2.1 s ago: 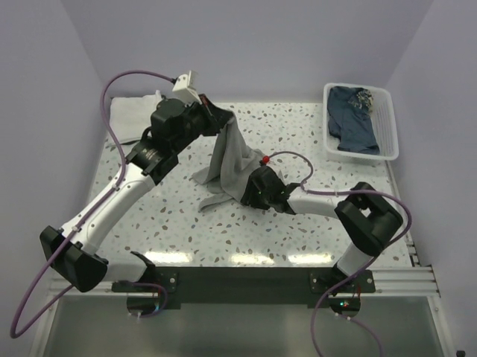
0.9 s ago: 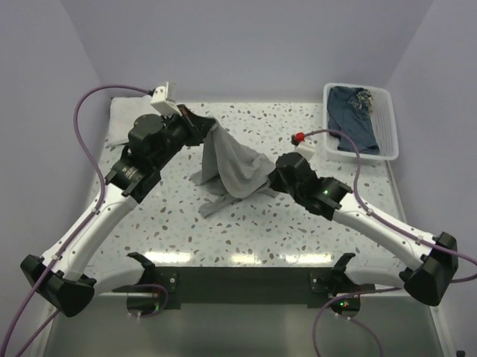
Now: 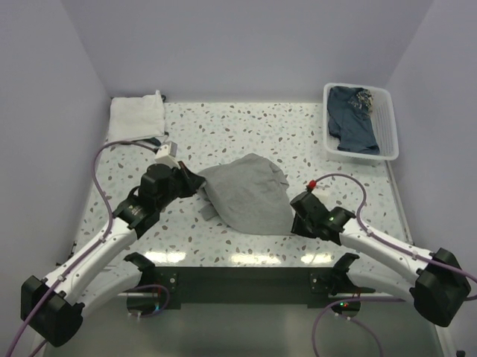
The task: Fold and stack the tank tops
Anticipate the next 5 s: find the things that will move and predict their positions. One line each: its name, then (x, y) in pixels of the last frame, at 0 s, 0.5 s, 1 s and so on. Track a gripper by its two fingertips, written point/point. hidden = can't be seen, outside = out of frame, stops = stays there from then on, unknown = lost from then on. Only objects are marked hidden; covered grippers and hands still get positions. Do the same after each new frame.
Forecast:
grey tank top: (247, 195) (247, 195) (245, 190) (238, 163) (233, 140) (233, 130) (229, 127) (238, 132) (243, 153) (242, 168) (244, 176)
robot's left gripper: (203, 178)/(203, 178) (204, 180)/(204, 180) (205, 180)/(205, 180) (190, 138)/(190, 138) (153, 64)/(153, 64) (169, 32)/(169, 32) (196, 20)/(196, 20) (146, 4)/(146, 4) (195, 173)/(195, 173) (192, 211)/(192, 211) (188, 223)/(188, 223)
robot's right gripper: (293, 229)/(300, 230) (288, 230)/(295, 232) (293, 231)/(293, 231) (318, 139)/(318, 139) (333, 59)/(333, 59) (310, 40)/(310, 40) (276, 42)/(276, 42) (330, 0)/(330, 0) (301, 194)/(301, 194) (307, 219)/(307, 219) (316, 231)/(316, 231)

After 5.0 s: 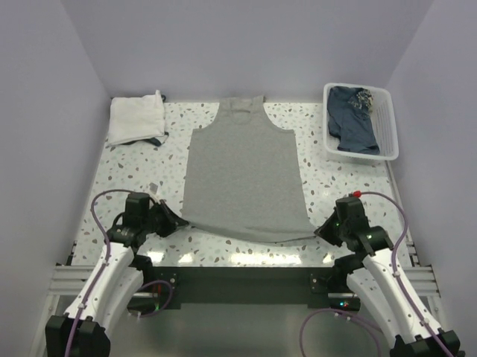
robot's left gripper: (187, 223)/(187, 223) (180, 239)/(191, 232) (180, 191)/(191, 186) (187, 131)/(198, 127) (187, 132)/(197, 130) (189, 132)/(198, 131) (196, 132)/(198, 132) (193, 136)/(193, 136) stops
robot's right gripper: (316, 232)/(316, 232) (315, 240)/(323, 246) (291, 215)/(300, 218) (241, 209)/(251, 209) (210, 217)/(219, 215) (201, 219)/(210, 217) (206, 219)/(215, 217) (181, 239)/(187, 236) (180, 251)/(185, 247) stops

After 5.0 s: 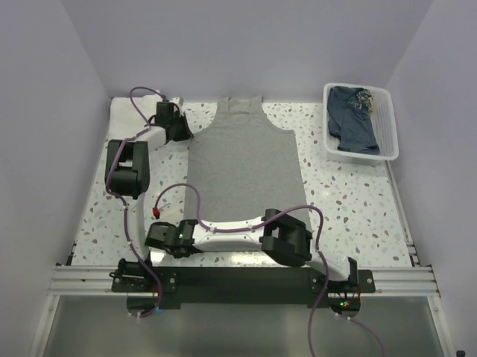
grey tank top: (244, 181) (239, 182) (235, 181) (238, 180) (244, 180) (247, 180) (247, 180) (247, 180) (245, 180) (241, 181) (237, 181)
robot's left gripper: (192, 136)/(192, 136) (184, 134)/(184, 134) (180, 126)/(180, 126) (195, 118)/(195, 118) (210, 122)/(210, 122) (219, 127)/(219, 127) (219, 126)/(228, 124) (215, 125)/(221, 123) (211, 134)/(213, 134) (206, 131)/(208, 130) (203, 124)/(211, 121)
robot's right gripper: (182, 247)/(183, 247) (193, 259)/(193, 259) (183, 258)/(183, 258) (207, 246)/(207, 246) (220, 248)/(220, 248) (226, 252)/(226, 252) (229, 250)/(236, 249) (242, 236)/(251, 235) (211, 241)/(218, 237) (198, 254)/(204, 249) (198, 239)/(209, 233)

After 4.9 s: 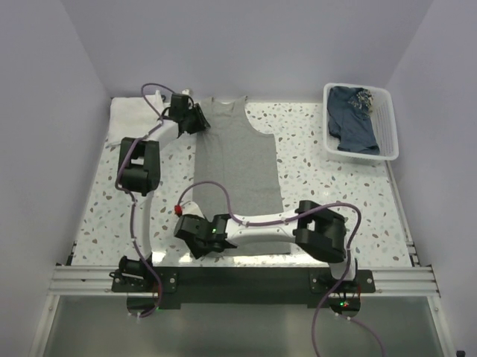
robot's left gripper: (203, 128)/(210, 126) (217, 111)/(226, 108) (257, 198)/(265, 200) (259, 217)/(266, 219) (266, 223)/(276, 227) (280, 237)/(290, 243) (286, 246)/(296, 252) (288, 251)/(288, 251) (283, 261)/(283, 261) (270, 257)/(270, 257) (248, 252)/(248, 252)
robot's right gripper: (196, 249)/(206, 242) (254, 150)/(266, 150) (269, 128)/(275, 129) (271, 135)/(276, 135) (274, 137)/(275, 137) (275, 139)/(275, 139) (275, 139)/(275, 139) (276, 139)/(276, 139) (290, 145)/(290, 145) (291, 145)/(291, 145) (273, 130)/(273, 130)

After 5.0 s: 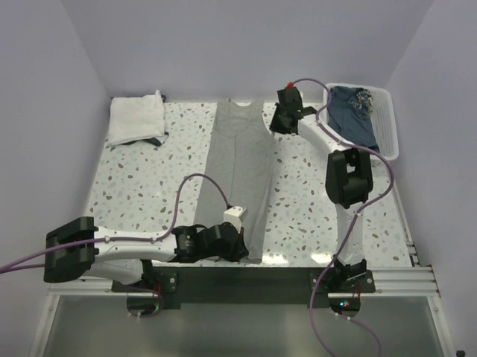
grey tank top: (235, 182) (231, 182) (229, 182) (228, 182) (227, 182) (227, 182) (227, 182) (233, 174) (238, 168) stops
robot's left gripper: (248, 252)/(248, 252) (229, 254)/(229, 254) (224, 255)/(224, 255) (221, 256)/(221, 256) (215, 254)/(225, 256) (219, 217)/(228, 217) (215, 166)/(222, 165) (220, 148)/(227, 147) (224, 132)/(234, 130) (194, 172)/(203, 169) (183, 219)/(192, 216)
robot's right gripper: (273, 130)/(273, 130) (255, 134)/(255, 134) (243, 130)/(243, 130) (240, 135)/(240, 135) (236, 132)/(241, 134) (243, 132)/(250, 134) (252, 144)/(254, 144) (253, 129)/(257, 129) (249, 120)/(262, 121) (258, 136)/(269, 137) (257, 234)/(261, 233)

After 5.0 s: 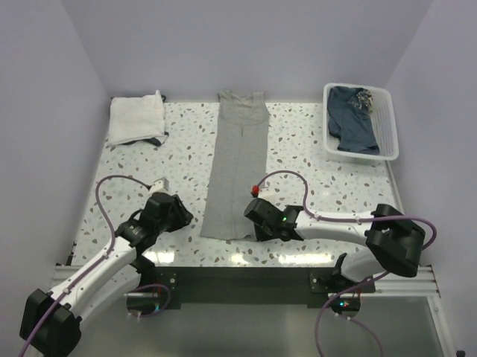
robot's left gripper: (183, 219)/(192, 216) (210, 224)/(222, 224) (224, 228)/(235, 230) (225, 230)/(231, 231) (214, 215)/(228, 216) (194, 229)/(208, 228) (196, 231)/(207, 229) (204, 230)/(207, 230) (212, 246)/(212, 246) (212, 249)/(212, 249) (217, 220)/(217, 220)
robot's right gripper: (257, 234)/(261, 233) (260, 234)/(264, 233) (259, 237)/(266, 236) (262, 238)/(268, 238) (264, 238)/(271, 238) (261, 238)/(270, 238) (258, 238)/(267, 238) (259, 237)/(261, 238) (270, 243)/(270, 243) (274, 250)/(274, 250) (264, 223)/(264, 223)

